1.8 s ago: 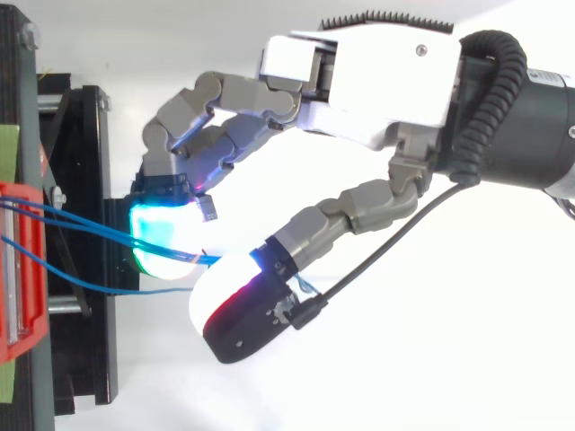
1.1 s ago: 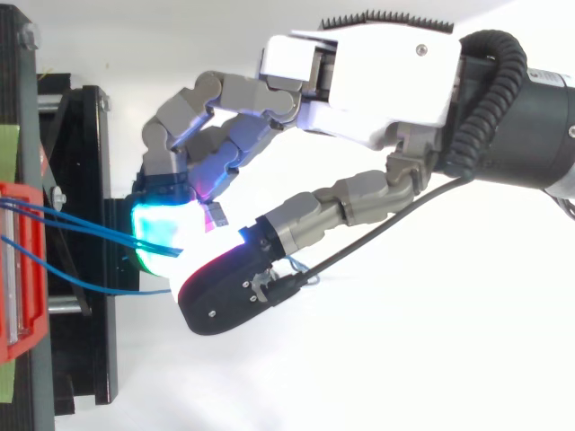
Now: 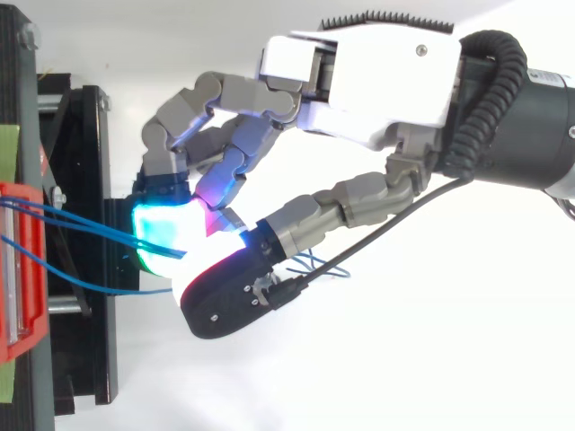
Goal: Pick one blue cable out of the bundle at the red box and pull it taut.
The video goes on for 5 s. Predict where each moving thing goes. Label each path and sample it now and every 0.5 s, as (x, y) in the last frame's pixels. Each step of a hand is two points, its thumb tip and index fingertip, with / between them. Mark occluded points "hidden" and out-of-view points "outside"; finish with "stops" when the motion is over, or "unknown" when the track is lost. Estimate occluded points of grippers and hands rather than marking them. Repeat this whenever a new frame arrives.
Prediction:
blue cable bundle: (164, 252) (161, 253) (151, 253) (155, 255) (157, 254) (152, 251) (149, 249) stops
robot hand: (181, 316)/(172, 275) (184, 319)/(172, 276) (193, 325)/(172, 278) (202, 332)/(173, 279) (190, 325)/(173, 280) (181, 318)/(173, 279) (181, 320)/(171, 276) (185, 324)/(172, 276) (185, 325)/(172, 277) (187, 326)/(174, 279) (191, 330)/(175, 280)

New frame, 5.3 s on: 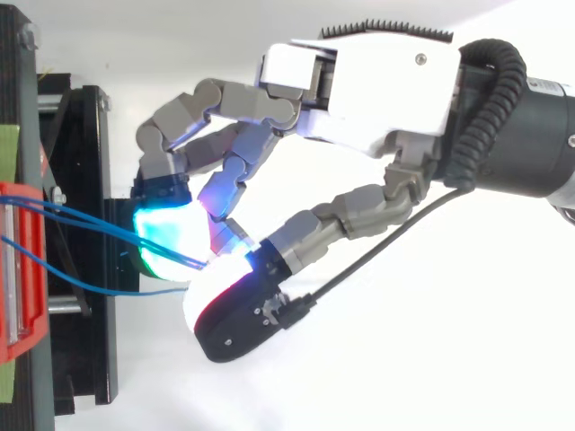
blue cable bundle: (147, 251) (154, 254) (160, 256) (159, 257) (153, 257) (144, 265) (130, 295) (127, 293) (126, 291) (120, 292) (110, 296)
robot hand: (195, 334)/(175, 280) (198, 338)/(178, 281) (183, 327)/(181, 283) (190, 334)/(185, 283) (201, 340)/(180, 284) (205, 340)/(175, 284) (183, 322)/(173, 281) (185, 316)/(166, 275) (200, 286)/(167, 236) (199, 299)/(158, 244) (187, 340)/(144, 281)

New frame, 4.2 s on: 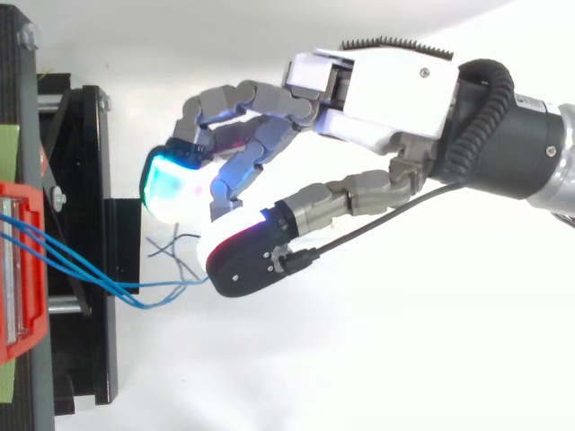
blue cable bundle: (126, 290) (116, 294) (107, 297) (97, 301) (97, 315) (94, 310) (86, 307) (87, 316) (89, 318) (89, 313) (92, 311)
robot hand: (207, 274)/(167, 221) (194, 315)/(153, 259) (182, 357)/(138, 296) (169, 399)/(124, 334) (166, 418)/(119, 351) (160, 407)/(120, 345) (147, 415)/(113, 356) (134, 402)/(114, 368) (132, 379)/(119, 367) (138, 376)/(124, 362) (150, 392)/(134, 357)

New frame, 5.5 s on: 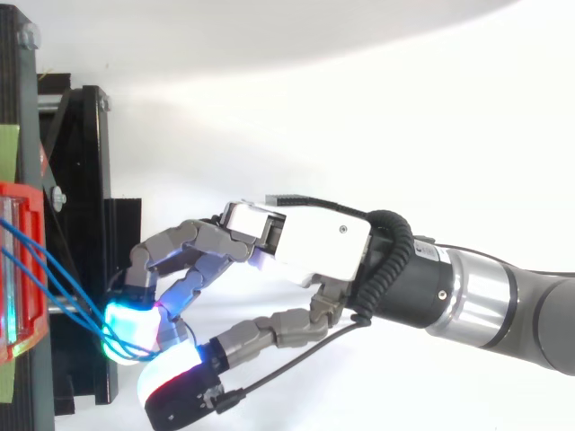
blue cable bundle: (94, 319) (90, 314) (86, 311) (84, 307) (105, 295) (140, 277) (145, 276) (146, 275) (155, 277) (176, 284) (190, 290)
robot hand: (145, 408)/(126, 363) (139, 404)/(116, 351) (131, 395)/(111, 350) (122, 381)/(111, 357) (133, 356)/(127, 339) (156, 327)/(152, 308) (158, 324)/(155, 305) (153, 319)/(147, 304) (161, 316)/(150, 307) stops

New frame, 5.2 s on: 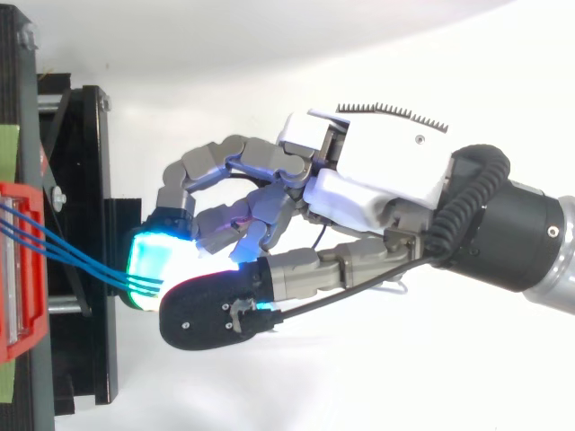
blue cable bundle: (184, 289) (178, 300) (178, 307) (175, 302) (172, 306) (173, 314) (176, 306) (176, 300) (173, 301) stops
robot hand: (161, 315)/(149, 309) (165, 329)/(155, 311) (169, 335)/(163, 313) (189, 330)/(184, 298) (193, 335)/(196, 299) (189, 345)/(198, 312) (194, 366)/(199, 321) (196, 374)/(200, 325) (193, 368)/(202, 329) (190, 363)/(203, 332) (192, 370)/(203, 333)

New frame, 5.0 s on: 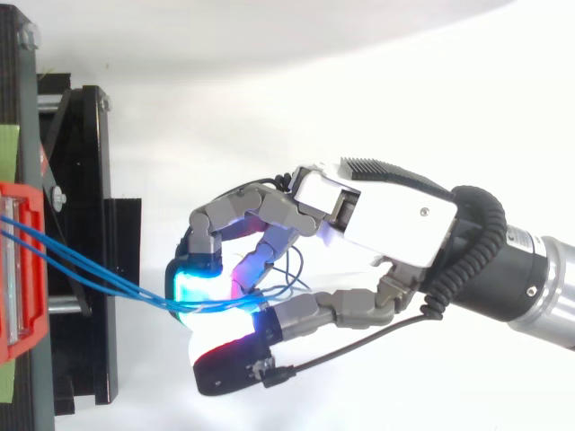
blue cable bundle: (172, 304) (171, 302) (167, 296) (167, 296) (168, 294) (169, 293) (173, 294) (177, 293) (172, 292) (175, 294) (177, 295)
robot hand: (192, 370)/(203, 333) (202, 389)/(201, 332) (184, 359)/(199, 334) (190, 385)/(191, 330) (180, 366)/(189, 328) (174, 356)/(186, 327) (172, 354)/(185, 326) (171, 352)/(188, 324) (177, 368)/(190, 325) (176, 366)/(191, 324) (174, 363)/(191, 323)

